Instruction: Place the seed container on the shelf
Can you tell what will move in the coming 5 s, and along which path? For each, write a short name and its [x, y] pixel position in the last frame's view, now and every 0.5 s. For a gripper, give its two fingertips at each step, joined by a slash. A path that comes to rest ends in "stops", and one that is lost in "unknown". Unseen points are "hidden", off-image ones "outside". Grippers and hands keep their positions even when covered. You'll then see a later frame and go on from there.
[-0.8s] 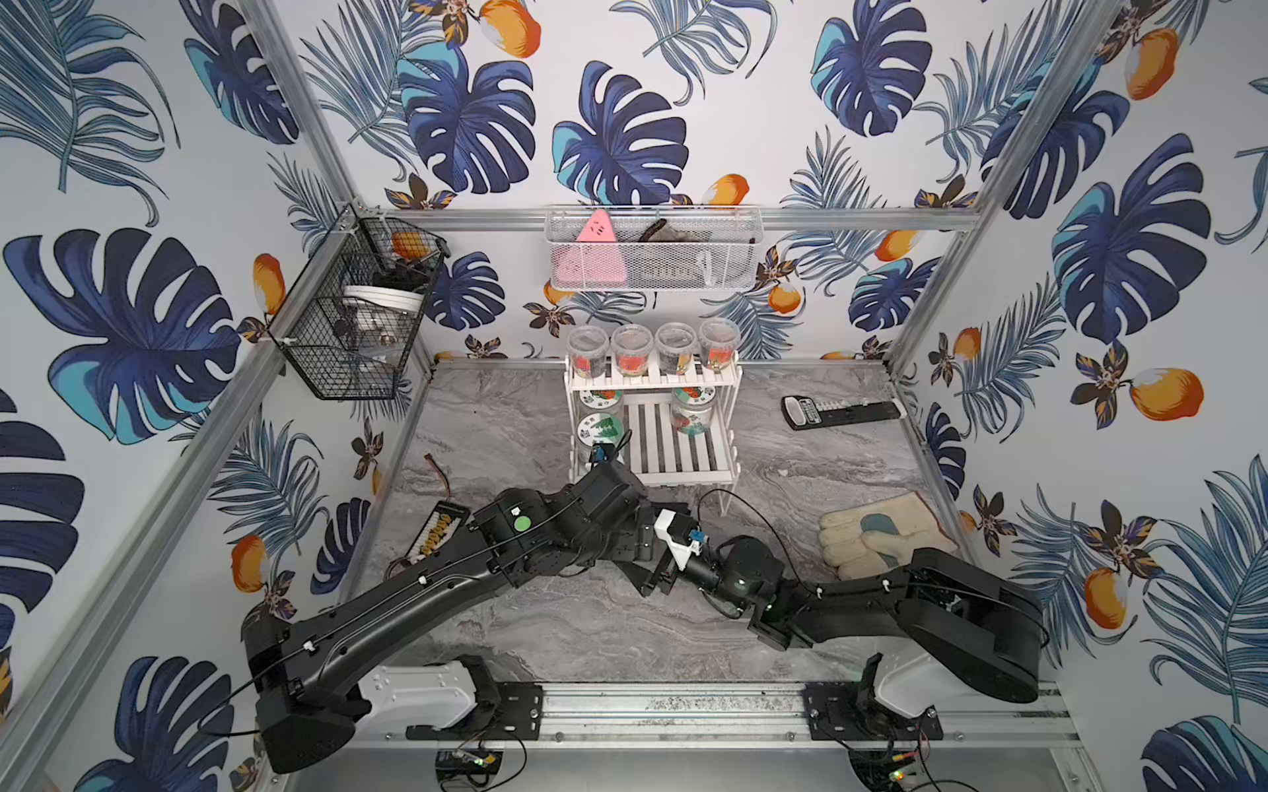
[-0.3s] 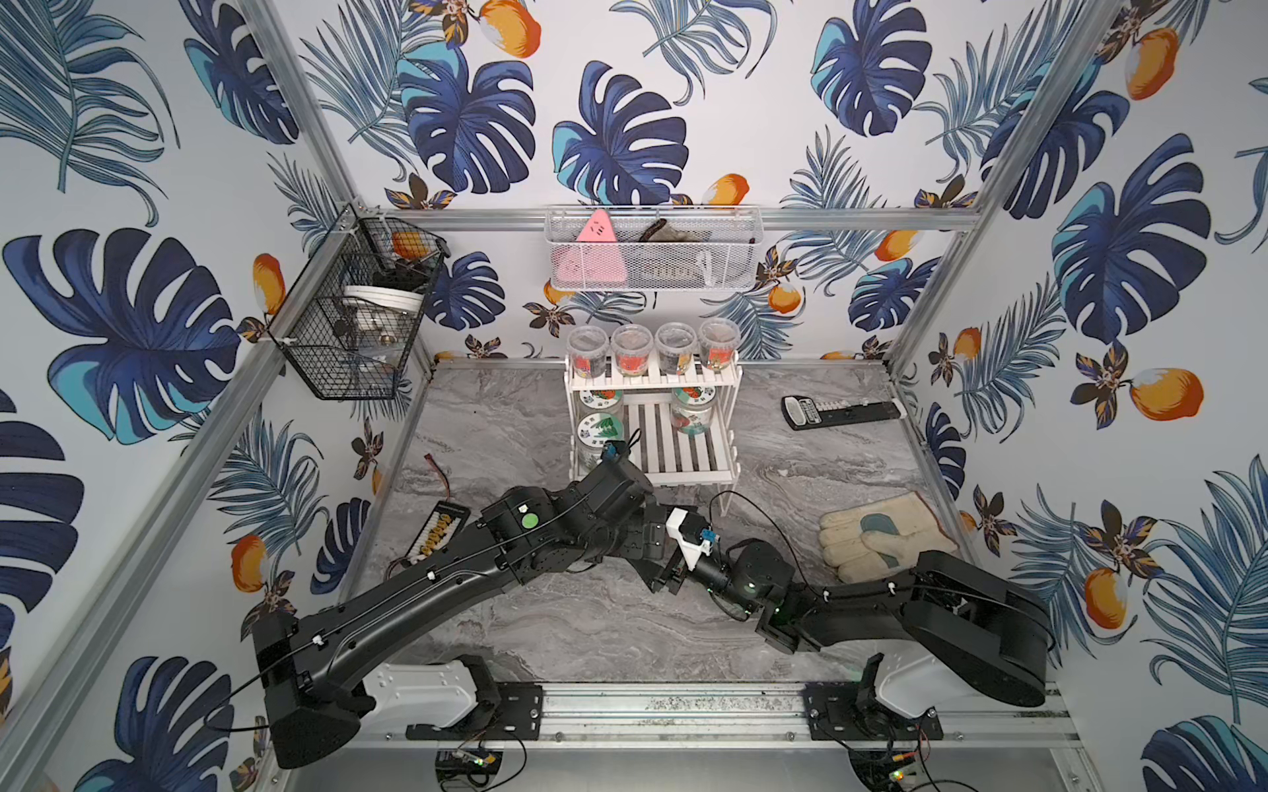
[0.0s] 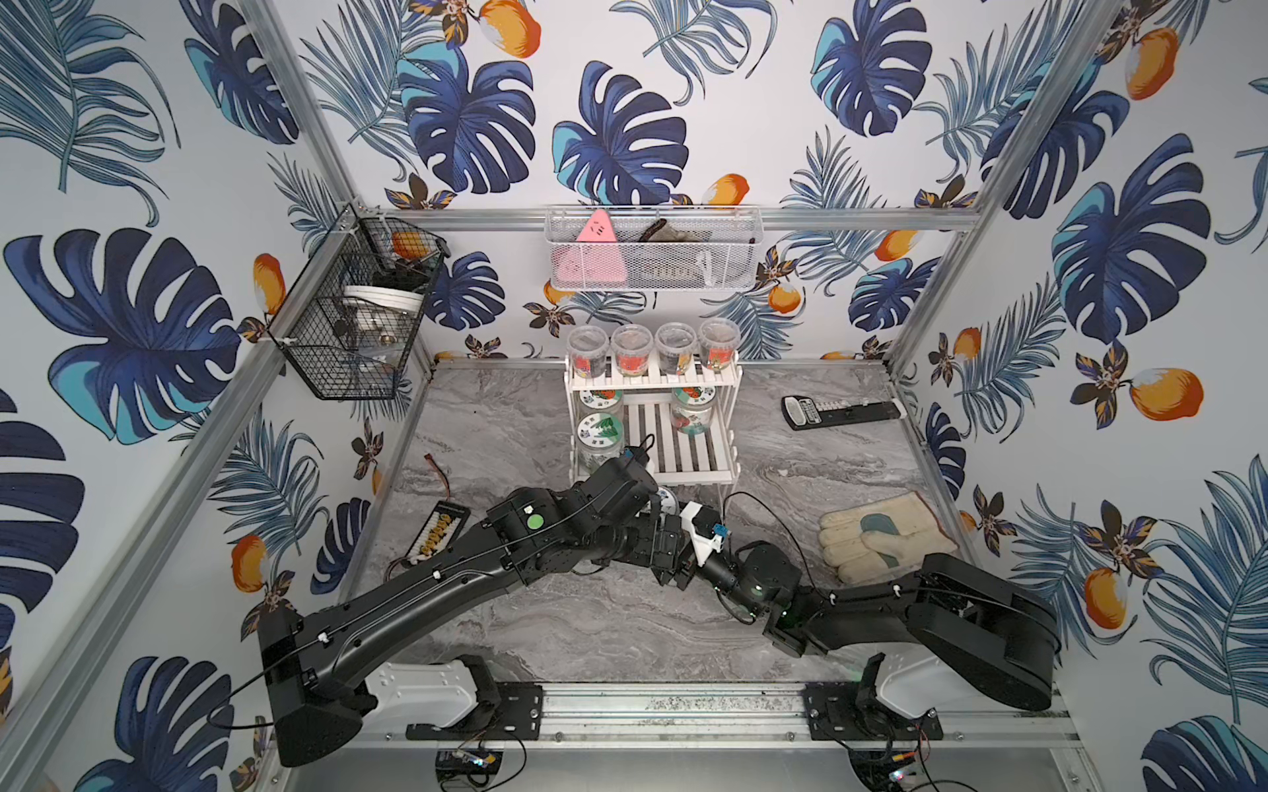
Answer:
seed container with patterned lid: [664, 517] [672, 499] [684, 477] [686, 467] [687, 456] [689, 445] [688, 444] [691, 440] stops
robot's left gripper: [628, 532]/[684, 542] [616, 512]/[672, 522] [587, 517]/[644, 526] [593, 527]/[649, 536] stops
robot's right gripper: [635, 540]/[665, 503] [654, 519]/[686, 489] [665, 495]/[699, 470] [673, 471]/[710, 453] [675, 463]/[713, 447] [671, 459]/[709, 444] [670, 454]/[710, 440] [675, 447]/[720, 433] [687, 445]/[735, 433] [695, 458]/[735, 454] [688, 449]/[725, 448]

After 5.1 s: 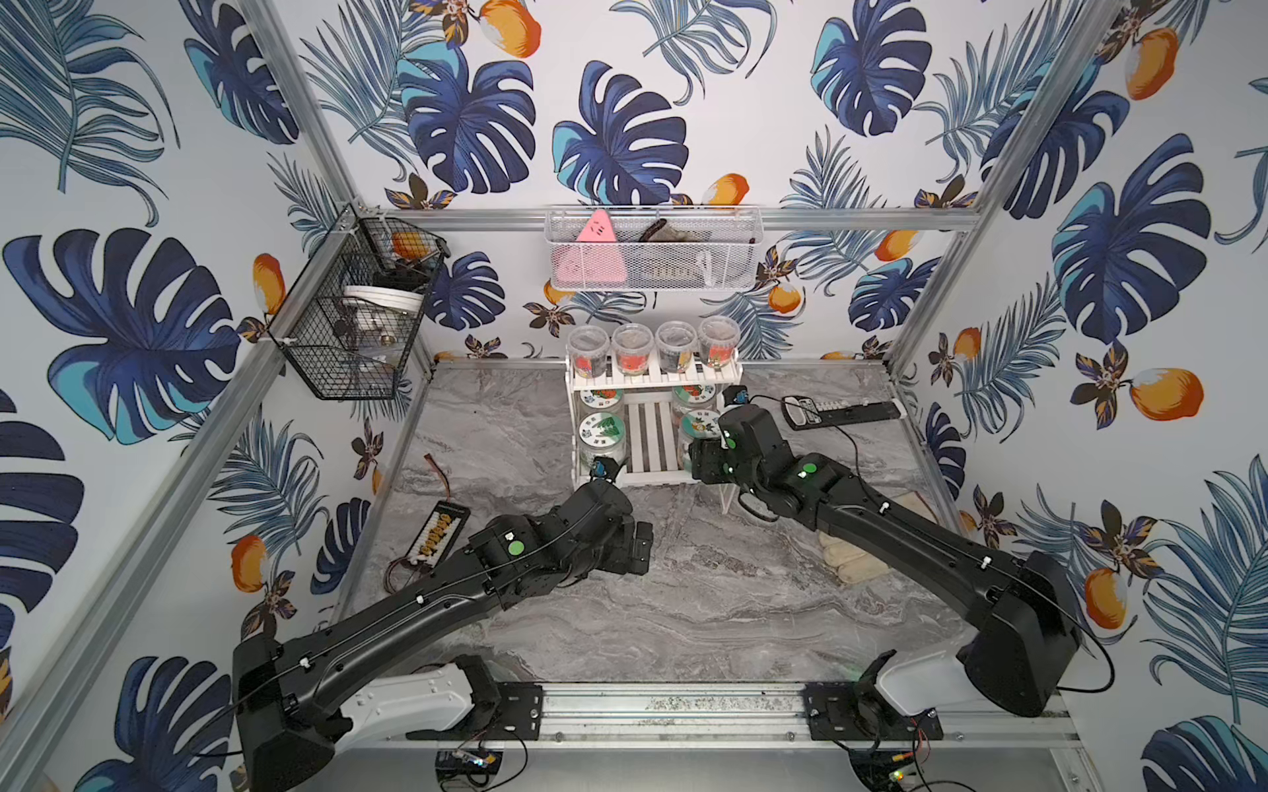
robot's left gripper: [597, 529]/[652, 539] [597, 529]/[652, 539] [596, 531]/[651, 541] [596, 531]/[651, 541] [595, 531]/[650, 541] [594, 531]/[650, 542] [582, 525]/[638, 533] [496, 498]/[559, 488] [459, 480]/[518, 459] [461, 511]/[512, 500] [489, 485]/[536, 482]
robot's right gripper: [691, 448]/[727, 446] [691, 450]/[727, 445] [691, 454]/[726, 446] [690, 452]/[725, 445] [694, 450]/[729, 443] [692, 450]/[730, 442] [690, 453]/[729, 444] [756, 459]/[812, 453] [830, 470]/[884, 482] [814, 476]/[862, 485] [795, 482]/[840, 486]

